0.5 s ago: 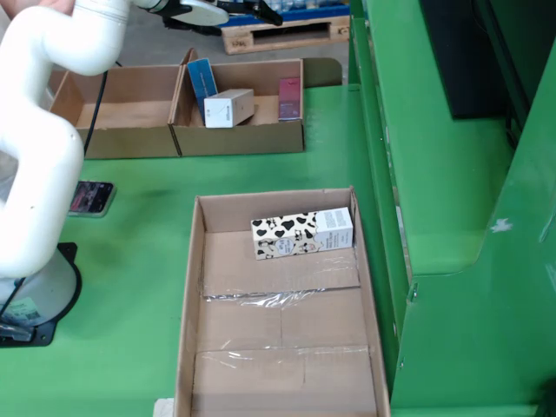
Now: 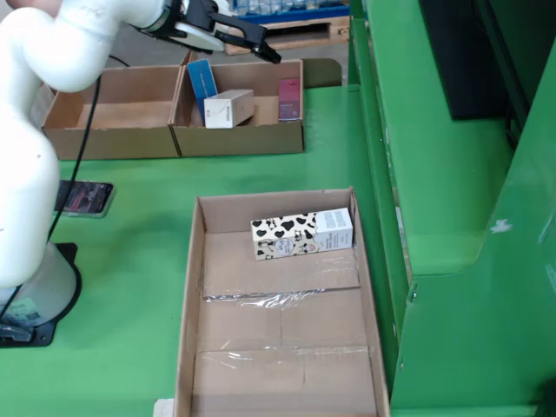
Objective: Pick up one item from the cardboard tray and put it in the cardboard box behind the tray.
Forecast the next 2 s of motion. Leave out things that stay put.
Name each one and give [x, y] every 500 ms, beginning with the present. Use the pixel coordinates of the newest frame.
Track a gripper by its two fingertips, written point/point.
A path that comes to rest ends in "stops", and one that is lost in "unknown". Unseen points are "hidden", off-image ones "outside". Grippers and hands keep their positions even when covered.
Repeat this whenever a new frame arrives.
robot's right gripper: [212, 49]/[273, 59] [190, 18]/[254, 38] outside/[210, 6] [176, 82]/[249, 115] [167, 106]/[236, 151]

